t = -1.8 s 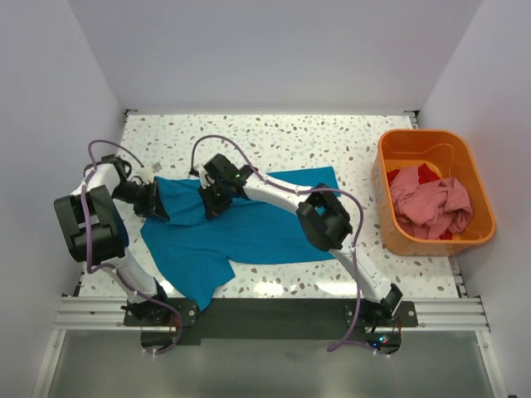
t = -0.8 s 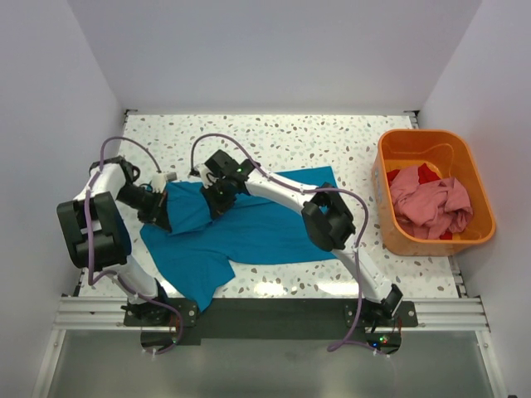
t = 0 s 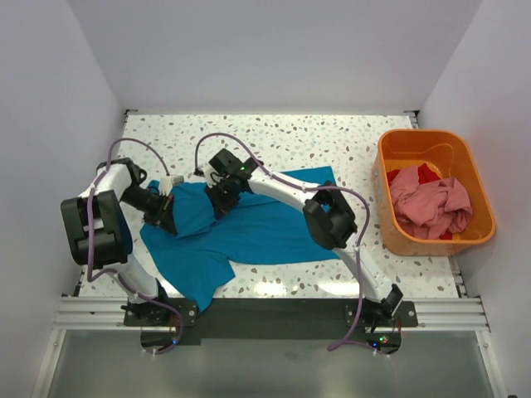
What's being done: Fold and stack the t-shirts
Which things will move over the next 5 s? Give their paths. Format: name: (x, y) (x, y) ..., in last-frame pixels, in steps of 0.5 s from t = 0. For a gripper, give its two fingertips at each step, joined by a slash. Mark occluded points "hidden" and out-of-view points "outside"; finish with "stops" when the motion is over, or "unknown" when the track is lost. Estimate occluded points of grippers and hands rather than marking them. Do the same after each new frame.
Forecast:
teal t-shirt: (237, 226) (237, 226) (237, 226) (237, 225) (233, 200) (224, 184) stops
robot's left gripper: (177, 234)/(177, 234) (181, 238)/(181, 238) (161, 198)/(168, 200) (162, 196)/(168, 196) (163, 177)/(167, 177) (158, 144)/(168, 146) (149, 144)/(161, 160) (163, 200)/(170, 213) (164, 203)/(170, 214) (162, 210)/(167, 220) (158, 219)/(161, 232)
robot's right gripper: (218, 217)/(218, 217) (219, 217)/(219, 217) (246, 192)/(255, 185) (302, 185)/(306, 182) (306, 168)/(310, 165) (295, 159)/(309, 147) (310, 189)/(319, 173) (317, 223)/(320, 214) (316, 223)/(318, 216) (320, 222)/(320, 222) (320, 222)/(320, 222)

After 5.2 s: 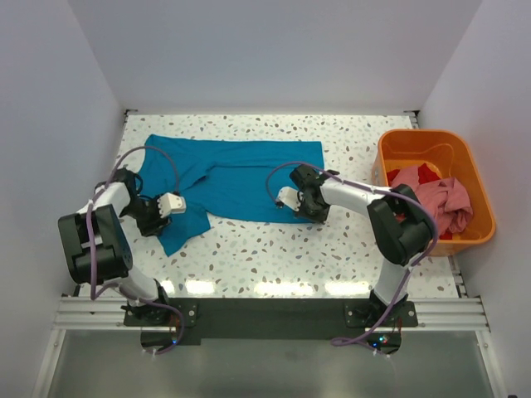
robot's left gripper: (159, 221)/(162, 234) (160, 234)/(160, 234) (148, 211)/(148, 211) (147, 182)/(147, 182) (149, 174)/(149, 174) (153, 171)/(153, 171) (158, 168)/(158, 168) (158, 169)/(158, 169) (136, 164)/(145, 171) (139, 194)/(149, 198) (142, 201)/(143, 202)
robot's right gripper: (320, 222)/(320, 222) (320, 224)/(321, 224) (328, 215)/(328, 215) (327, 195)/(327, 195) (325, 182)/(325, 182) (322, 177)/(322, 177) (322, 178)/(322, 178) (322, 179)/(322, 179) (322, 179)/(326, 172) (314, 203)/(317, 196) (317, 204)/(317, 204)

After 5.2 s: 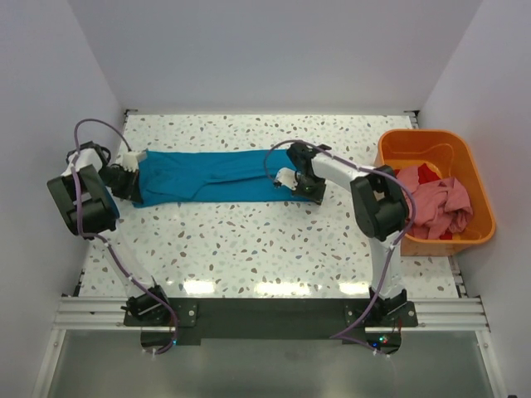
teal t-shirt: (227, 177) (227, 182) (228, 184) (230, 188) (238, 201) stops
robot's left gripper: (142, 203)/(143, 203) (147, 220)/(147, 221) (142, 213)/(144, 213) (142, 213)/(143, 213) (149, 221)/(154, 222) (150, 201)/(156, 202) (158, 206)/(164, 206) stops
robot's right gripper: (319, 204)/(319, 204) (328, 213)/(329, 210) (312, 198)/(314, 190) (320, 204)/(320, 204) (330, 219)/(332, 209) (253, 204)/(258, 199) (203, 221)/(209, 218) (197, 226)/(204, 226) (201, 227)/(208, 228) (197, 224)/(203, 225) (199, 223)/(199, 223)

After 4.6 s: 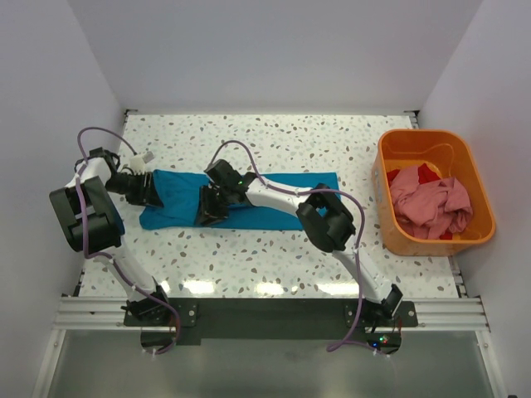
robot's left gripper: (157, 205)/(163, 205) (157, 205)/(163, 205) (156, 207)/(162, 207) (161, 212)/(167, 212) (158, 212)/(164, 212) (156, 210)/(164, 210) (154, 207)/(161, 207) (154, 206)/(159, 206) (158, 208)/(162, 209) (157, 205)/(159, 205) (158, 191)/(158, 191)
robot's right gripper: (195, 224)/(202, 225) (200, 222)/(200, 222) (200, 220)/(200, 220) (201, 220)/(201, 220) (201, 220)/(201, 220) (201, 220)/(201, 220) (200, 219)/(201, 219) (200, 219)/(201, 219) (201, 220)/(201, 220) (200, 220)/(201, 220) (203, 215)/(203, 215)

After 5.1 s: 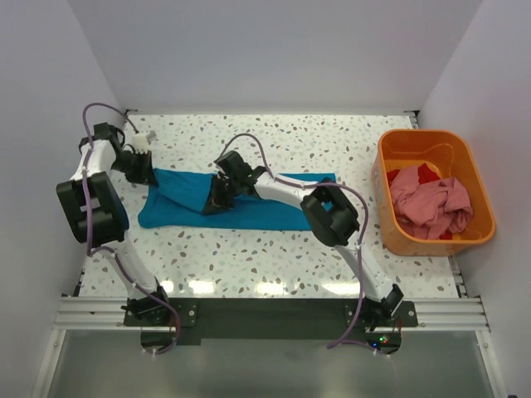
teal t-shirt: (238, 201) (238, 201) (238, 201) (238, 201) (242, 201) (245, 184) (240, 180) (243, 207) (250, 207) (254, 200) (254, 200)
robot's left gripper: (159, 185)/(159, 185) (168, 176)/(168, 176) (167, 193)/(167, 193) (160, 184)/(165, 184) (184, 207)/(184, 207) (186, 164)/(187, 164) (186, 129)/(191, 131) (196, 162)/(200, 164) (217, 162)/(220, 163) (240, 141)/(246, 143) (225, 148)/(231, 151)
robot's right gripper: (204, 213)/(204, 213) (208, 200)/(208, 200) (209, 205)/(210, 205) (214, 203)/(225, 205) (272, 183)/(277, 179) (313, 187)/(317, 183) (310, 209)/(311, 206) (287, 272)/(286, 268) (282, 218)/(284, 214) (284, 180)/(286, 178) (279, 175)/(281, 173)

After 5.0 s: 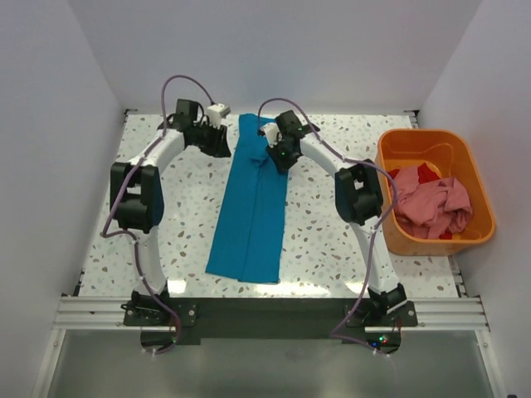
teal t-shirt: (254, 200) (261, 189) (261, 188) (261, 188) (261, 188) (261, 188) (261, 188) (262, 189) (263, 190) (264, 182) (263, 171)
robot's left gripper: (225, 152)/(231, 155) (224, 171)/(229, 173) (214, 148)/(225, 157) (212, 163)/(218, 195) (225, 252)/(220, 269) (230, 253)/(225, 267) (233, 253)/(231, 258) (231, 251)/(231, 251) (229, 257)/(229, 257) (232, 210)/(232, 210) (235, 174)/(235, 174)
robot's right gripper: (279, 173)/(281, 172) (283, 156)/(285, 154) (277, 148)/(293, 135) (282, 174)/(293, 144) (294, 275)/(291, 259) (290, 268)/(287, 255) (288, 260)/(287, 255) (286, 258)/(286, 257) (283, 263)/(283, 262) (284, 215)/(284, 215) (284, 182)/(284, 182)

